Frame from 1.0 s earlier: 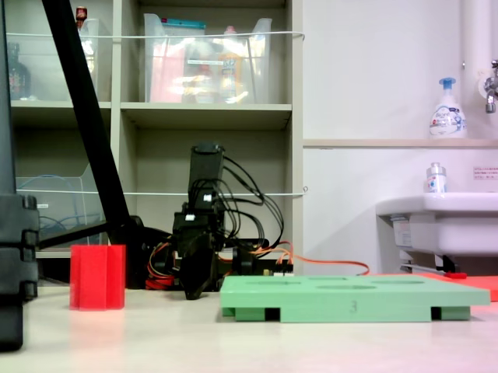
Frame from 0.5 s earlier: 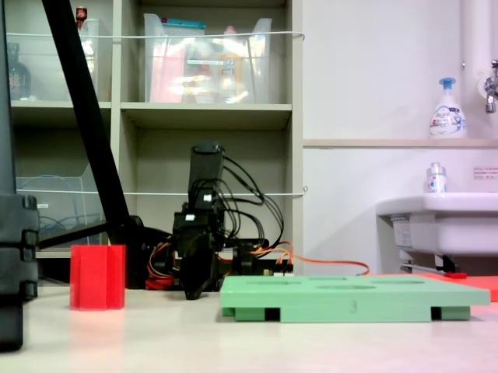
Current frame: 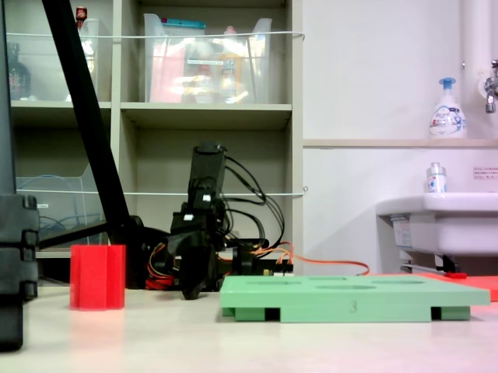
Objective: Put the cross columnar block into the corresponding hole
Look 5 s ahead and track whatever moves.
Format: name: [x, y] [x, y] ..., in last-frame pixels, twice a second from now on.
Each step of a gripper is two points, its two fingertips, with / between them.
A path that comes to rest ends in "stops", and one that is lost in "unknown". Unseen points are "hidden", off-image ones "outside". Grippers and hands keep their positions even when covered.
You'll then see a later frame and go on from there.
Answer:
red cross-shaped block: [97, 277] [97, 277] [97, 277] [97, 277] [97, 277] [97, 277] [97, 277] [102, 274] [117, 251] [181, 223] [239, 231]
black robot gripper: [188, 295]/[191, 298] [135, 285]/[182, 298] [118, 210]/[174, 237] [88, 190]/[156, 221] [71, 218]/[152, 241] [55, 239]/[134, 268] [58, 260]/[131, 282] [71, 256]/[135, 269] [96, 231]/[154, 245] [158, 206]/[216, 215] [213, 217]/[271, 221]

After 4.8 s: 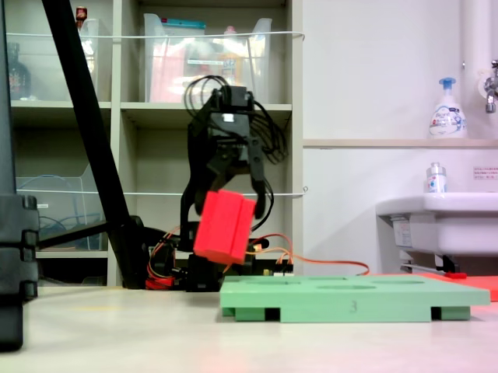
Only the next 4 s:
red cross-shaped block: [225, 228] [260, 237] [275, 247] [277, 259] [276, 270] [272, 277] stops
black robot gripper: [199, 213]/[258, 218] [233, 224]/[292, 226] [248, 234]/[308, 237] [251, 245]/[311, 251] [239, 240]/[308, 257] [211, 200]/[286, 233] [156, 79]/[199, 126] [148, 170]/[185, 220] [185, 275]/[193, 288]

